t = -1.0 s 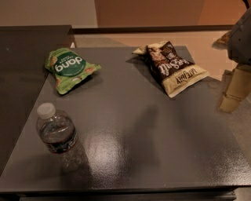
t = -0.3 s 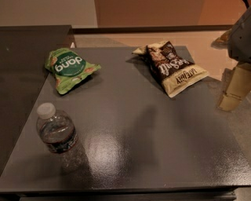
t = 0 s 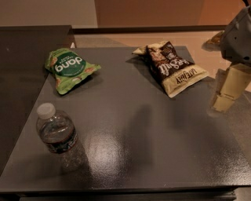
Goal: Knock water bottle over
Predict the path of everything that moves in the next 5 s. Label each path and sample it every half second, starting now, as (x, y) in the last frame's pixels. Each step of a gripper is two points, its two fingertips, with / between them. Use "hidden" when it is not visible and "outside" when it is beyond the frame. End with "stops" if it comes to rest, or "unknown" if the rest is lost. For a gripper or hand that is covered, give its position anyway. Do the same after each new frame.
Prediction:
clear plastic water bottle: (62, 138) (62, 138) (62, 138) (62, 138) (62, 138) (62, 138) (62, 138) (62, 134) (68, 117) (83, 99) (101, 88)
robot gripper with tan fingers: (213, 114)/(202, 47) (185, 123)/(173, 51) (148, 135)/(138, 59) (121, 148)/(111, 71) (95, 166)/(87, 84) (74, 172)/(67, 93) (57, 171)/(51, 101) (51, 153)/(54, 109) (55, 131)/(60, 97) (73, 111)/(76, 80) (94, 100)/(95, 75)

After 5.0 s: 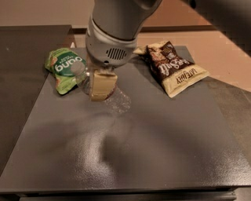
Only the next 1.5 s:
clear plastic water bottle: (101, 88) (118, 89) (127, 92) (129, 96)
robot gripper with tan fingers: (94, 100)/(95, 75) (112, 100)/(112, 78) (121, 104)/(120, 82) (122, 109)/(119, 88)

